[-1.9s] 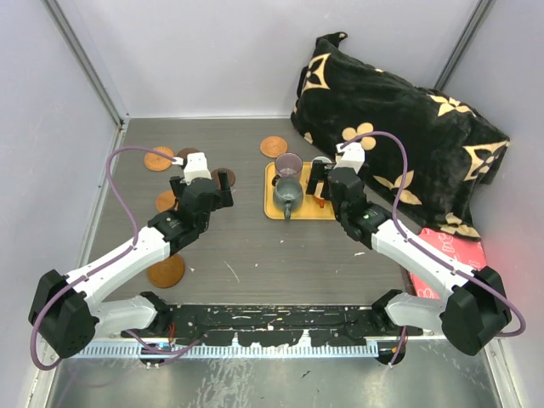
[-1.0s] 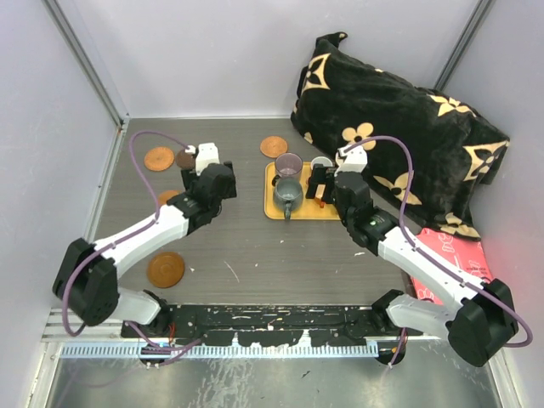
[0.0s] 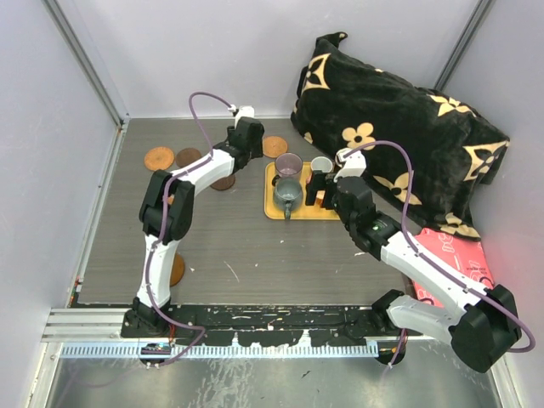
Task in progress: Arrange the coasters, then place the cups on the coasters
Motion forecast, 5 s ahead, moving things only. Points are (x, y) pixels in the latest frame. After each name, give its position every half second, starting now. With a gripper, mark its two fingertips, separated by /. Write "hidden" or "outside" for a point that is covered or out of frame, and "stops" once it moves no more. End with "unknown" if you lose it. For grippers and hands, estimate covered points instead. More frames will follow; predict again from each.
woven orange coaster: (274, 146) (274, 146) (274, 146) (271, 147) (255, 156) (242, 167) (237, 179) (241, 178) (241, 178) (238, 182) (238, 182)
dark wooden coaster: (222, 178) (222, 178) (222, 178) (222, 178) (222, 178) (219, 182) (210, 190) stops
robot's left gripper: (243, 149)/(258, 148) (256, 144)/(270, 143) (258, 145)/(272, 145) (252, 148)/(264, 148) (233, 155)/(245, 155) (224, 172)/(236, 171) (219, 185)/(230, 183) (223, 183)/(235, 182) (222, 182)/(234, 181) (213, 192)/(228, 190) (216, 186)/(230, 185)
robot's right gripper: (308, 185)/(338, 184) (306, 190)/(336, 189) (305, 193)/(334, 191) (304, 193)/(333, 191) (301, 192)/(329, 190) (302, 193)/(330, 192) (302, 193)/(330, 192) (301, 196)/(328, 194) (301, 197)/(328, 196) (301, 199)/(327, 198) (301, 205)/(327, 203)

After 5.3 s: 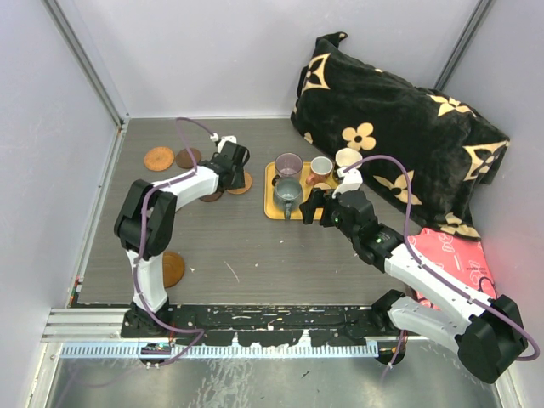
dark wooden coaster: (210, 190) (210, 190) (210, 190) (210, 190) (210, 190) (210, 190) (210, 188) (209, 181) stops
robot's left gripper: (228, 184)/(239, 183) (233, 182)/(245, 181) (238, 177)/(249, 176) (237, 175)/(248, 174) (218, 187)/(231, 185) (207, 193)/(218, 191) (201, 185)/(212, 181) (202, 175)/(213, 171) (200, 172)/(210, 168) (200, 172)/(211, 167) (197, 169)/(208, 165)

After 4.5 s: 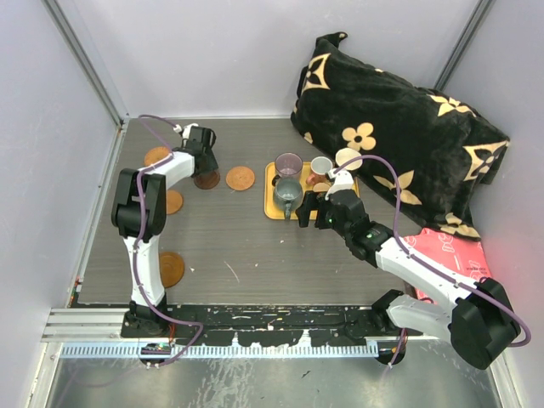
dark wooden coaster: hidden hidden hidden hidden (186, 163) (180, 182) (183, 198) (204, 208) (224, 214) (235, 214) (239, 212)
light wooden coaster: (169, 202) (169, 202) (169, 202) (169, 202) (169, 202) (167, 209) (163, 218) stops
robot's left gripper: (200, 172)/(211, 168) (196, 169)/(207, 165) (187, 154)/(197, 150) (187, 161)/(196, 157) (182, 167)/(190, 163) (175, 188)/(183, 183) (178, 206)/(185, 201) (203, 211)/(210, 209) (228, 219)/(235, 217) (237, 217)/(244, 215) (241, 214)/(248, 213)

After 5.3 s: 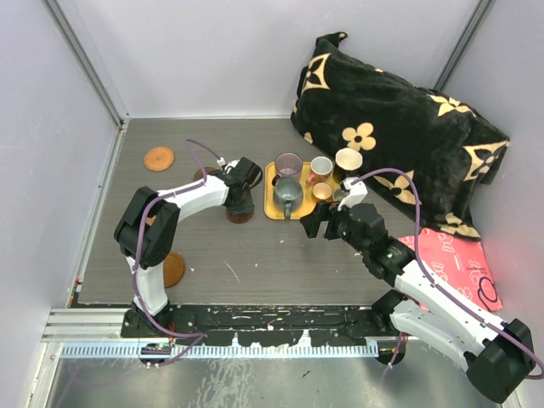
woven orange coaster: (159, 158) (159, 158) (159, 158) (159, 158) (159, 158) hidden (159, 158) (159, 158) (160, 160) (162, 169) (168, 177)
robot's left gripper: (241, 214)/(249, 213) (245, 215)/(253, 214) (245, 215)/(253, 213) (235, 199)/(245, 196) (182, 183)/(191, 178) (173, 171)/(181, 166) (162, 160)/(170, 155) (156, 161)/(164, 155) (157, 168)/(165, 164) (159, 180)/(167, 175) (163, 190)/(171, 185)

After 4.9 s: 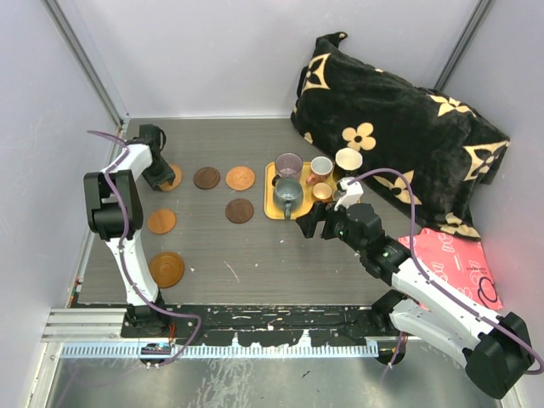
light wooden coaster: (162, 221) (162, 221) (162, 221) (162, 221) (162, 221) (162, 221) (165, 220) (171, 219) (191, 216) (202, 214) (204, 212)
robot's left gripper: (163, 190)/(171, 185) (171, 190)/(179, 185) (170, 191)/(178, 186) (168, 192)/(177, 187) (162, 192)/(171, 186) (160, 221)/(169, 214) (161, 225)/(170, 219) (168, 222)/(177, 215) (192, 217)/(202, 212) (203, 214)/(213, 210) (203, 212)/(214, 207)

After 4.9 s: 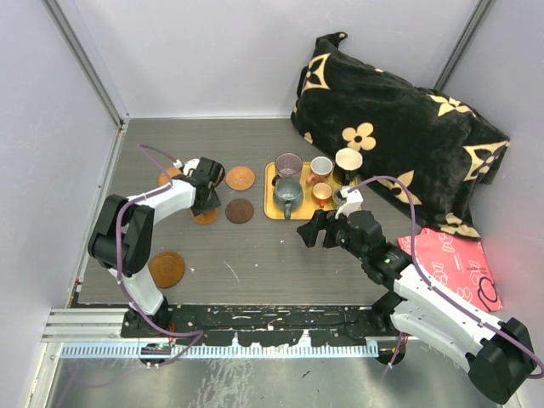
large brown rimmed coaster: (166, 269) (166, 269) (166, 269) (166, 269) (166, 269) (165, 267) (168, 250) (171, 227) (170, 222) (170, 217) (170, 217)
robot's left gripper: (204, 212)/(214, 207) (200, 215)/(212, 211) (185, 225)/(197, 220) (171, 262)/(183, 255) (172, 271)/(184, 263) (168, 263)/(178, 254) (172, 244)/(182, 235) (174, 221)/(183, 213) (173, 213)/(182, 205) stops

